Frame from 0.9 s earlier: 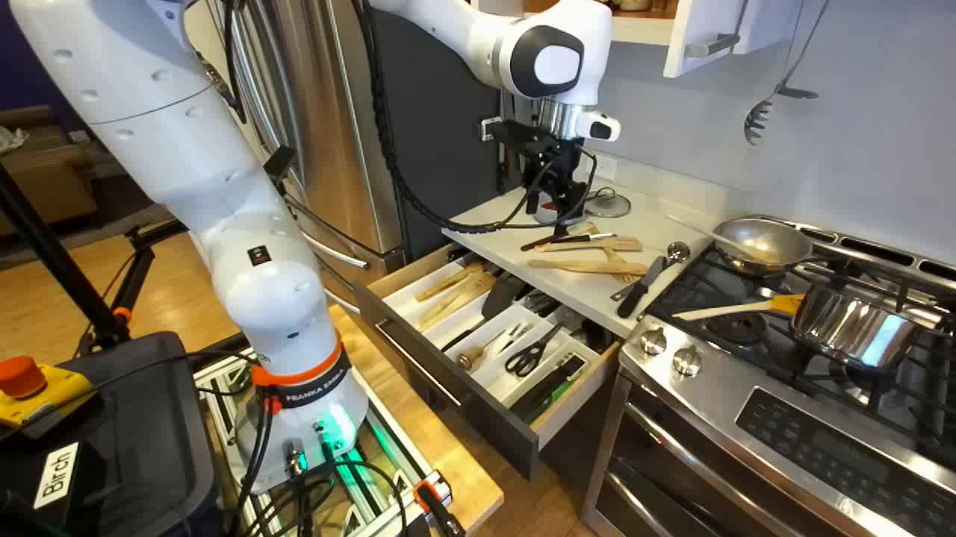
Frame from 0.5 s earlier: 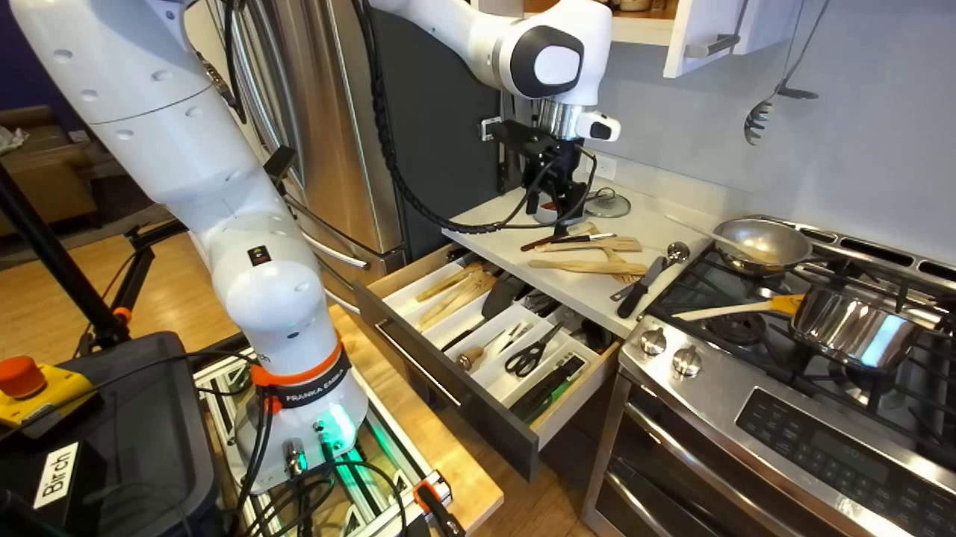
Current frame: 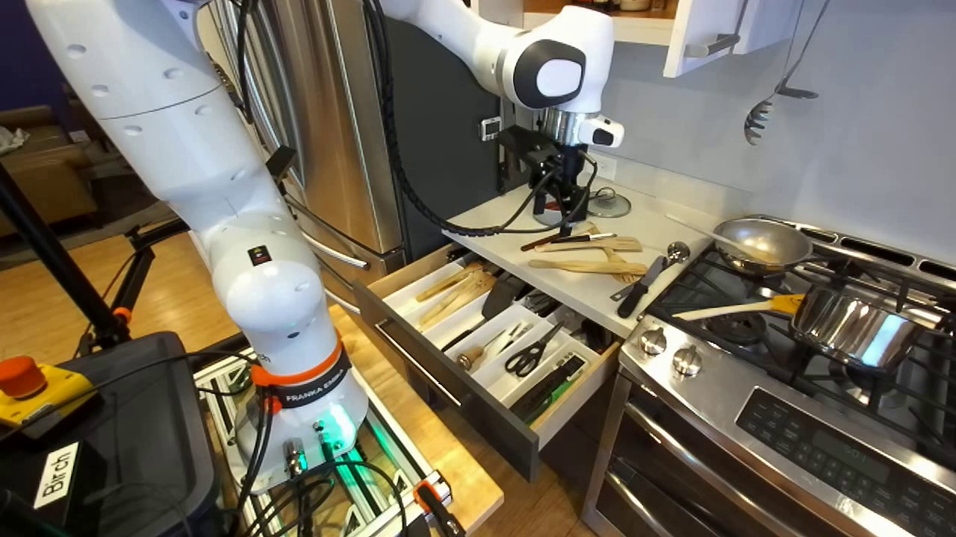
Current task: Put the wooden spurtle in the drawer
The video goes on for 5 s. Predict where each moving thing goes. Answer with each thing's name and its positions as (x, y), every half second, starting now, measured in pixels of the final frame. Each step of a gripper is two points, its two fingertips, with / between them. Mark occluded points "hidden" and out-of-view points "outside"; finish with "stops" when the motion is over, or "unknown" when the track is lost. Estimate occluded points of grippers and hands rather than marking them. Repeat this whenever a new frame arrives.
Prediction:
wooden spurtle: (587, 267) (587, 267) (587, 267) (587, 267) (587, 267) (587, 267) (587, 267) (587, 266) (566, 261) (534, 255) (502, 248)
gripper: (566, 237)/(541, 216) (587, 247)/(567, 225) (602, 250)/(587, 226) (606, 250)/(596, 226) (592, 271)/(591, 249) (598, 274)/(598, 264) (602, 275)/(601, 259) (603, 275)/(602, 261) (601, 271)/(601, 261) (558, 246)/(553, 235) (524, 252)/(517, 241)

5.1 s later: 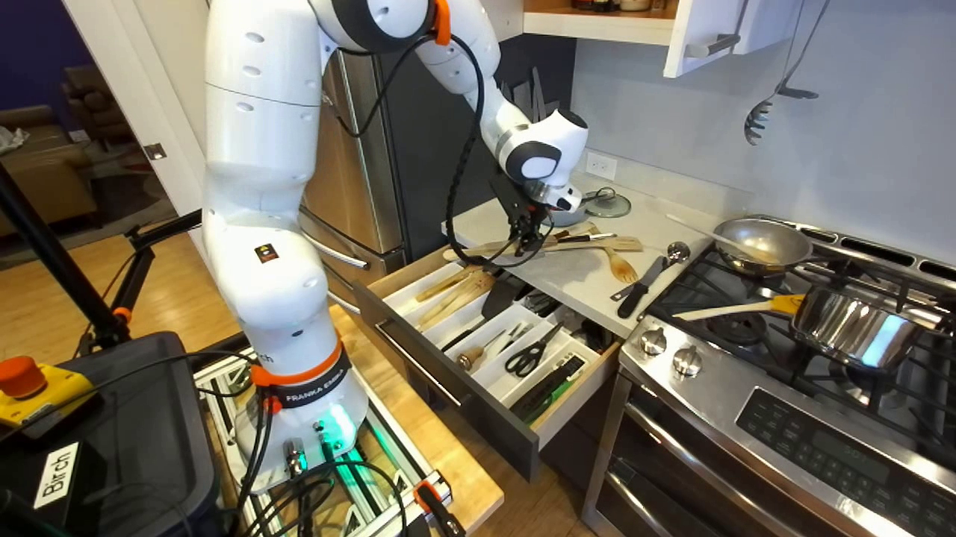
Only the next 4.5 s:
wooden spurtle: (497, 248) (472, 251) (446, 254) (431, 261) (438, 274) (444, 285) (452, 284) stops
gripper: (520, 256)/(513, 245) (511, 269)/(505, 256) (482, 268)/(474, 256) (436, 265)/(427, 254) (439, 287)/(430, 276) (458, 293)/(447, 285) (470, 289)/(458, 283) (468, 281)/(457, 275) (463, 280)/(440, 267) (458, 259)/(432, 246)

